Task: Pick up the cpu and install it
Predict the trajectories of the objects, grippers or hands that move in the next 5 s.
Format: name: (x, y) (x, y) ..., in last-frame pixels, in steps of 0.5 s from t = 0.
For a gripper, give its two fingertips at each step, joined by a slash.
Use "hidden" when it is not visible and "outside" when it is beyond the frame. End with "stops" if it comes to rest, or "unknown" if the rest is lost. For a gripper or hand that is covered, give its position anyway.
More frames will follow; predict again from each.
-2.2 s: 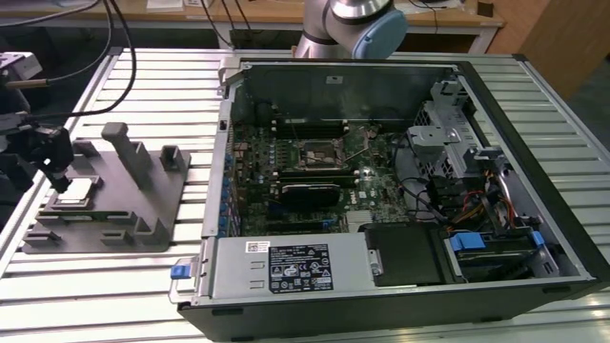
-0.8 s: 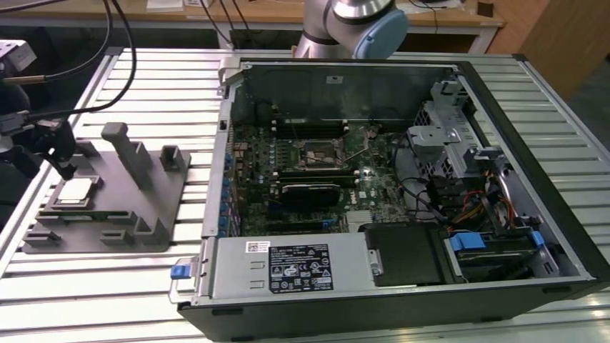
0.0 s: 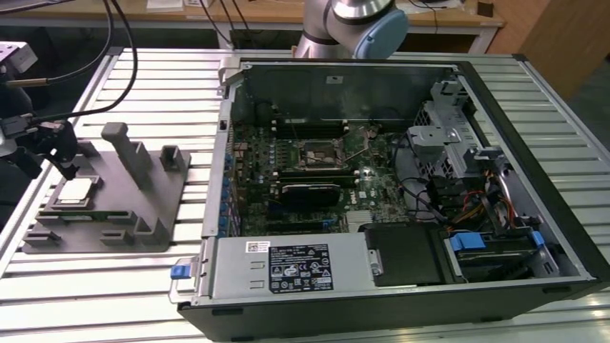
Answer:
gripper: (72, 174)/(40, 174) (72, 174)/(40, 174) (74, 176)/(42, 175) (76, 179)/(45, 178) (78, 181)/(47, 181) (81, 179)/(50, 179) (83, 179)/(52, 179) (84, 179)/(54, 180) stops

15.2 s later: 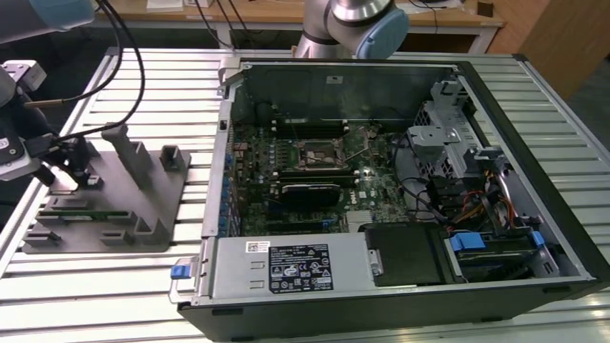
silver square CPU: (68, 181) (64, 176) (60, 171) (57, 168) (53, 163) (49, 158) (45, 152) (39, 145) (33, 138) (27, 131) (21, 123)
gripper: (83, 181)/(56, 181) (80, 176)/(52, 177) (77, 172)/(48, 173) (74, 168)/(45, 168) (71, 163)/(42, 163) (68, 158)/(39, 158) (64, 152)/(34, 153) (60, 146)/(29, 146) (55, 139)/(24, 140) (50, 131)/(18, 132) (44, 124)/(11, 125)

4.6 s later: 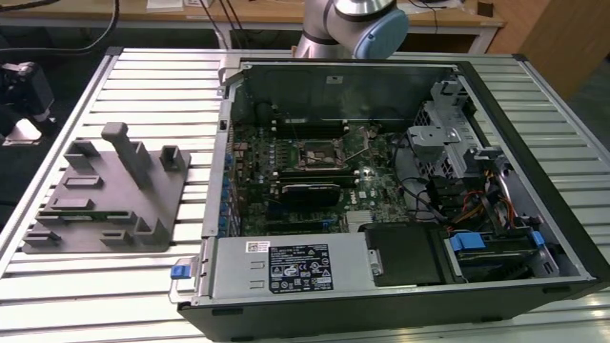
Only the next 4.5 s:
silver square CPU: (26, 130) (20, 121) (14, 113) (8, 105) (3, 97) (1, 90) (0, 83) hidden hidden hidden
gripper: (48, 130)/(16, 131) (43, 122)/(9, 123) (37, 114)/(3, 115) (32, 106)/outside (27, 99)/outside (24, 93)/outside (20, 87)/outside (16, 81)/outside (12, 75)/outside (8, 70)/outside

